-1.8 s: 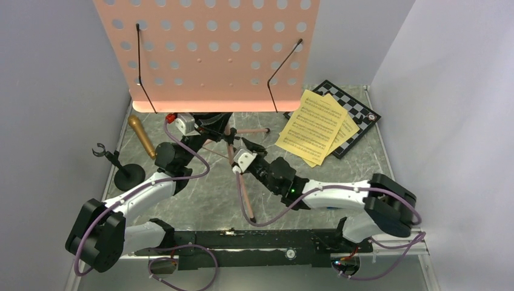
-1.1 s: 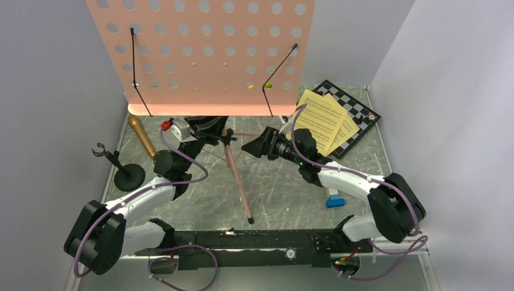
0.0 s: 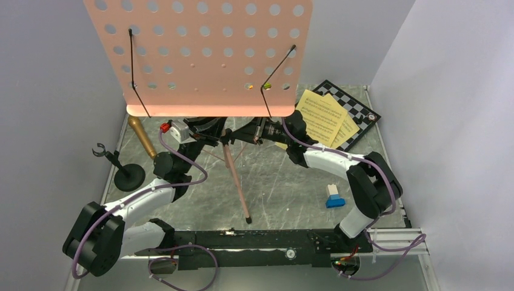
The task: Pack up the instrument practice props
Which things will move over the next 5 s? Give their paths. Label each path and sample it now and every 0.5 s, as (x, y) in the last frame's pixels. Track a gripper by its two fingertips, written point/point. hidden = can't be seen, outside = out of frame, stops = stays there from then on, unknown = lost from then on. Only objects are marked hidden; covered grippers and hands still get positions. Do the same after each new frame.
pink music stand: (207, 68) (207, 68) (209, 70) (214, 74) (220, 76) (220, 76) (221, 76) (222, 76) (241, 76) (242, 75) (242, 70)
robot's left gripper: (225, 111)/(228, 113) (225, 111)/(228, 113) (228, 116)/(231, 118) (231, 122)/(235, 124) (235, 128)/(238, 130) (235, 128)/(238, 131) (235, 129)/(238, 131) (232, 133)/(237, 136) (227, 166)/(242, 175) (217, 151)/(236, 158) (220, 144)/(240, 151)
robot's right gripper: (231, 135)/(231, 135) (240, 143)/(250, 140) (250, 140)/(262, 132) (239, 122)/(246, 109) (229, 118)/(230, 103) (218, 123)/(220, 109) (215, 119)/(218, 111) (217, 117)/(218, 113) (229, 114)/(230, 110) stops

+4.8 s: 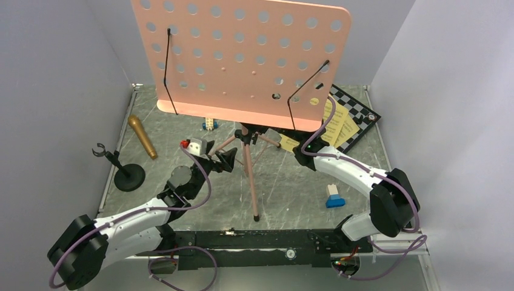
pink music stand: (242, 71) (242, 69) (243, 69) (242, 68) (237, 66) (235, 68) (240, 73) (239, 78) (227, 69) (228, 65) (238, 78)
robot's left gripper: (215, 141)/(236, 148) (223, 143)/(242, 152) (231, 135)/(251, 148) (236, 133)/(252, 143) (239, 136)/(241, 137) (223, 139)/(243, 148) (238, 138)/(256, 149) (245, 143)/(251, 146) (238, 148)/(243, 151) (232, 161)/(237, 163) (239, 169)/(243, 169)
robot's right gripper: (232, 114)/(234, 110) (232, 113)/(233, 109) (232, 113)/(234, 109) (233, 114)/(236, 109) (231, 112)/(234, 108) (229, 114)/(232, 110) (232, 118)/(234, 113) (230, 121)/(232, 117) (221, 121)/(224, 117) (216, 119)/(217, 118) (229, 119)/(229, 121)

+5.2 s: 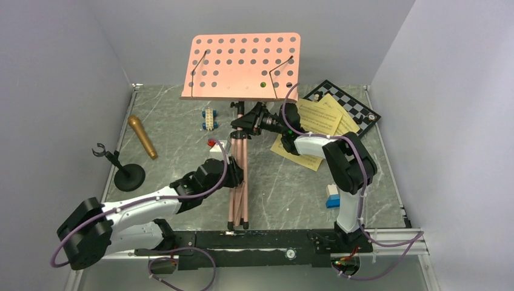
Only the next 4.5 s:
pink music stand: (242, 84) (244, 97) (246, 112) (249, 121) (244, 123) (243, 123) (241, 124) stops
robot's left gripper: (241, 171)/(245, 172) (245, 174)/(249, 174) (245, 179)/(250, 178) (247, 181)/(251, 181) (245, 181)/(249, 180) (244, 180)/(249, 180) (242, 181)/(246, 181) (230, 181)/(246, 181) (212, 168)/(233, 167) (199, 159)/(223, 154)
robot's right gripper: (231, 122)/(232, 125) (235, 129)/(237, 132) (237, 138)/(239, 140) (241, 141)/(243, 144) (245, 139)/(248, 146) (251, 146)/(257, 155) (262, 159)/(271, 166) (270, 161)/(283, 164) (278, 158)/(291, 158) (282, 155)/(302, 152)

